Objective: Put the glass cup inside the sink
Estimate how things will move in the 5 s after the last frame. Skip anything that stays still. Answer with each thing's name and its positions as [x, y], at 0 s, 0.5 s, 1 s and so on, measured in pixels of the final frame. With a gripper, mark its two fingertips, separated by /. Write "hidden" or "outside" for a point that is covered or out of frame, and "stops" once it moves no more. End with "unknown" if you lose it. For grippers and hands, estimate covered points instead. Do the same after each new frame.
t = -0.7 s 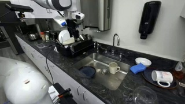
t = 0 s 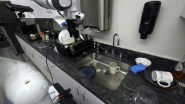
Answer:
gripper: [77, 42]/[72, 37] [77, 42]/[72, 37] [77, 42]/[72, 37] [77, 42]/[72, 37] [81, 43]/[76, 39] [96, 53]/[91, 49] [100, 60]/[95, 55] [101, 59]/[96, 54] [107, 58]/[101, 54] [115, 65]/[106, 61] [129, 74]/[118, 70]

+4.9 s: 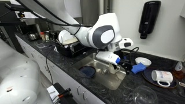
clear glass cup: [145, 97] [145, 97] [145, 97] [145, 97] [144, 96] [139, 88] [117, 66] [104, 59] [101, 68] [101, 74] [100, 77]
gripper: [128, 73]/[116, 69] [135, 84]/[122, 78] [142, 90]/[128, 83] [140, 94]/[132, 89] [137, 91]/[135, 90] [134, 85]/[133, 84] [112, 62]/[112, 61] [100, 55]/[99, 55] [97, 62]/[97, 62] [97, 70]/[97, 70] [98, 74]/[96, 71]

